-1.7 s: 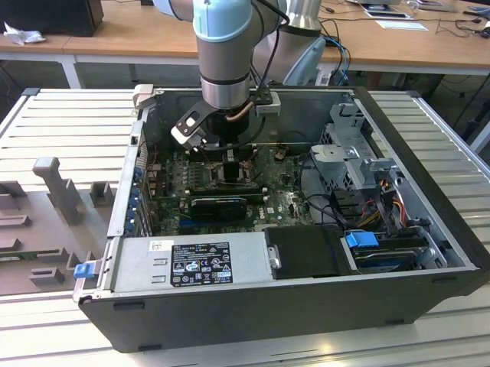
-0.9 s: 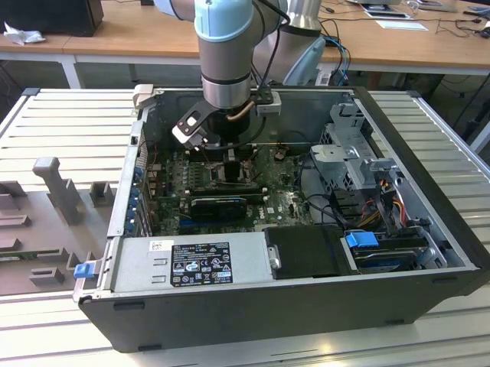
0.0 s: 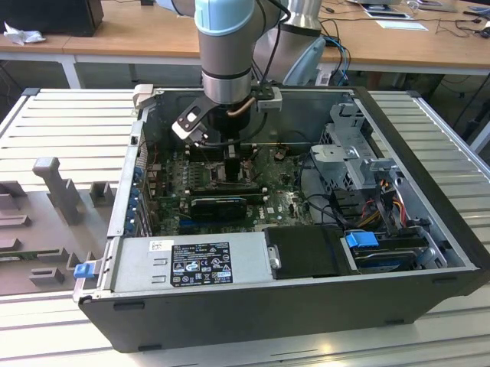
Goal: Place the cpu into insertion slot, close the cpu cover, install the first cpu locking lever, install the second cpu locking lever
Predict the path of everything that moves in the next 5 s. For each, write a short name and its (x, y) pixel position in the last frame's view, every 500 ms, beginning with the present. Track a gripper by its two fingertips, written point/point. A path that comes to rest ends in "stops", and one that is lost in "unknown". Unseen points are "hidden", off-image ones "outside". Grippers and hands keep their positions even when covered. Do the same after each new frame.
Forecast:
gripper: (232, 190)/(230, 172) (231, 181)/(231, 178) (231, 179)/(231, 179) (231, 178)/(231, 177) (231, 176)/(231, 176) stops

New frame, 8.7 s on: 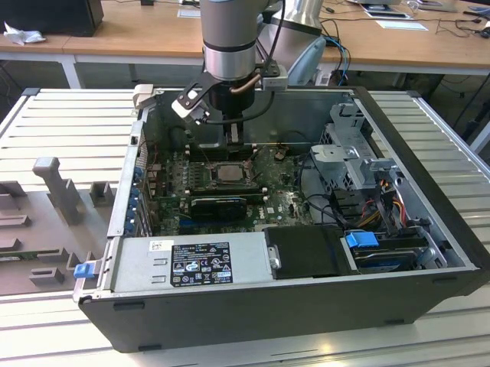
gripper: (233, 167)/(233, 166) (233, 166)/(233, 166) (233, 166)/(233, 166) (233, 165)/(233, 165) (233, 164)/(233, 164) (234, 162)/(234, 162) (234, 160)/(234, 160) (234, 157)/(234, 157) stops

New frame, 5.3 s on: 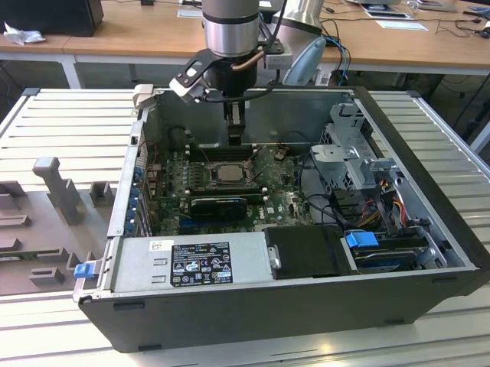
gripper: (234, 153)/(234, 152) (239, 152)/(239, 151) (249, 153)/(249, 152) (249, 157)/(249, 157) (251, 159)/(251, 159) (257, 162)/(257, 162) (260, 160)/(260, 160) (274, 159)/(274, 159) (282, 160)/(282, 160) (281, 164)/(281, 163) (277, 164)/(277, 164)

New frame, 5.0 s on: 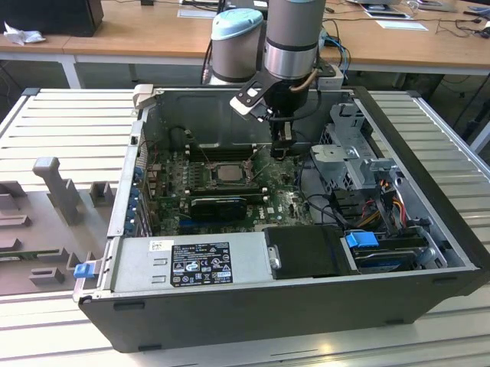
metal CPU socket cover: (258, 162) (256, 162) (254, 161) (252, 161) (252, 160) (251, 160) (250, 160) (249, 160) (248, 160) (245, 162) (240, 166)
gripper: (277, 164)/(277, 164) (274, 164)/(274, 164) (271, 164)/(271, 164) (269, 164)/(269, 164) (266, 164)/(266, 164) (266, 164)/(266, 164) (262, 164)/(262, 164) (260, 164)/(260, 164) (259, 164)/(259, 164) stops

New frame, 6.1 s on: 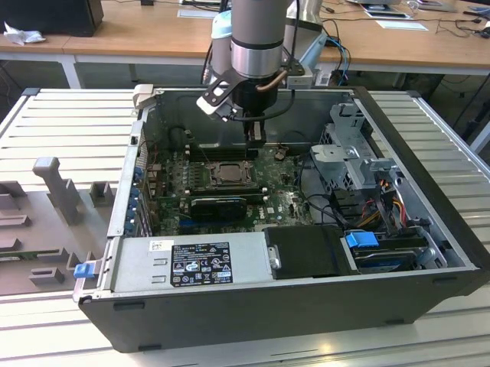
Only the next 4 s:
gripper: (251, 165)/(251, 164) (247, 168)/(247, 168) (245, 169)/(245, 169) (242, 169)/(242, 169) (235, 172)/(235, 172) (232, 173)/(232, 172) (230, 173)/(230, 172) (229, 173)/(229, 172) (229, 168)/(229, 168)

